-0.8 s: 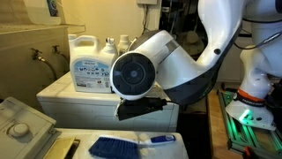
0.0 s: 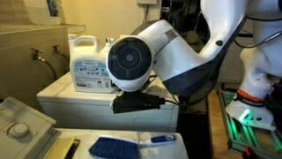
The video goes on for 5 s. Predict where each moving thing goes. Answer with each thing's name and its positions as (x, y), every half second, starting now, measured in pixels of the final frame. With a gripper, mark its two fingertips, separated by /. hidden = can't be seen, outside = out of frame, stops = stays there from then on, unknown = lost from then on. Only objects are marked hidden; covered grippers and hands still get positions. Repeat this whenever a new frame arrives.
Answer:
white power cord: (148, 93) (148, 93) (148, 93) (148, 93) (146, 93) (140, 95) (133, 100) (128, 104) (126, 107) (125, 109) (125, 114)
gripper: (139, 83)/(120, 84) (143, 87)/(124, 88) (142, 90)/(122, 90) (138, 93)/(117, 92) (134, 94)/(112, 93) (133, 91)/(110, 90) (134, 91)/(113, 91) (136, 92)/(114, 92) (138, 98)/(117, 100) (136, 97)/(114, 100) (146, 85)/(123, 91)

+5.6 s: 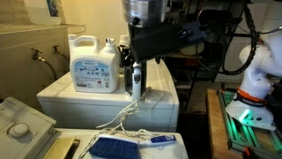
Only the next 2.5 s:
gripper: (155, 61)/(132, 69) (159, 56)/(137, 65) (160, 56)/(140, 65) (163, 47)/(142, 55) (177, 37)/(164, 46) (198, 29)/(189, 41)

